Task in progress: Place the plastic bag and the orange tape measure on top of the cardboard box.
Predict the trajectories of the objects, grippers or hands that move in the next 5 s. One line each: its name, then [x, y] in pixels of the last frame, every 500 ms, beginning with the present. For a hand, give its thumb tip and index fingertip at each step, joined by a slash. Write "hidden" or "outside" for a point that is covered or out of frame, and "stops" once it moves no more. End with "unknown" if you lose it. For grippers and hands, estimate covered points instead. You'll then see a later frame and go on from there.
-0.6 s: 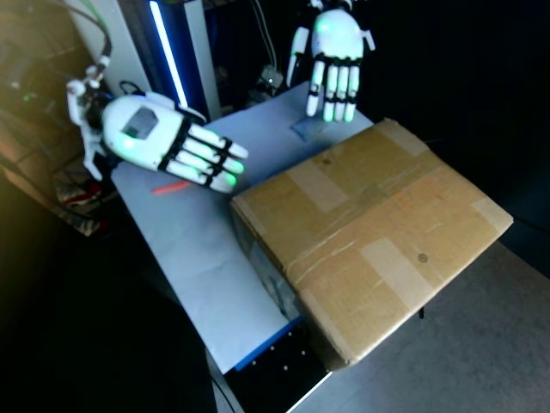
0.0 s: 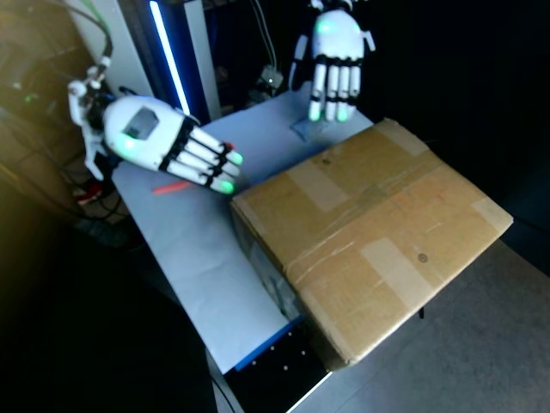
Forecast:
orange tape measure: [220, 153] [220, 153] [220, 153] [220, 153] [220, 153] [222, 155] [222, 151] [221, 147] [228, 133] [239, 110] [253, 93]
small plastic bag: [310, 128] [310, 128] [310, 128] [310, 128] [310, 128] [314, 129] [316, 129] [319, 125] [328, 109] [339, 86] [352, 68]
white paper sheet: [223, 237] [223, 237] [223, 237] [223, 237] [223, 237] [223, 236] [217, 231] [211, 226] stops
left robot hand: [199, 127]/[241, 161] [201, 135]/[244, 167] [202, 142]/[247, 174] [203, 149]/[249, 179] [207, 152]/[246, 178] [210, 153]/[242, 174] [210, 148]/[239, 167] [210, 144]/[237, 163] [216, 129]/[242, 149] [227, 104]/[252, 126] [242, 85]/[267, 110]
right robot hand: [290, 89]/[314, 120] [290, 99]/[313, 130] [289, 108]/[313, 140] [291, 116]/[312, 148] [301, 118]/[310, 146] [308, 123]/[312, 144] [310, 125]/[316, 142] [313, 120]/[320, 136] [319, 102]/[328, 118] [328, 78]/[339, 91] [340, 59]/[354, 71]

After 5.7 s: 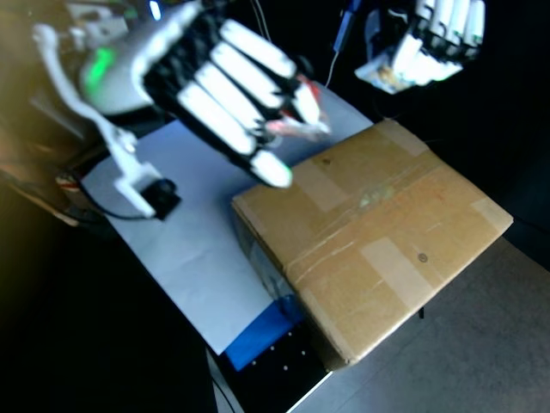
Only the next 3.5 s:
orange tape measure: [295, 108] [335, 169] [348, 196] [351, 211] [346, 212] [342, 212] [343, 210] [343, 207]
small plastic bag: [384, 74] [397, 112] [401, 140] [402, 162] [398, 167] [395, 173] stops
left robot hand: [288, 90]/[313, 120] [327, 146]/[357, 157] [339, 170]/[369, 176] [339, 183]/[373, 188] [327, 186]/[380, 185] [310, 189]/[382, 174] [284, 188]/[365, 136] [272, 178]/[346, 119]
right robot hand: [372, 59]/[398, 74] [384, 100]/[409, 113] [382, 122]/[406, 145] [378, 137]/[400, 172] [372, 143]/[397, 186] [366, 145]/[400, 195] [366, 137]/[434, 165] [370, 137]/[472, 118]

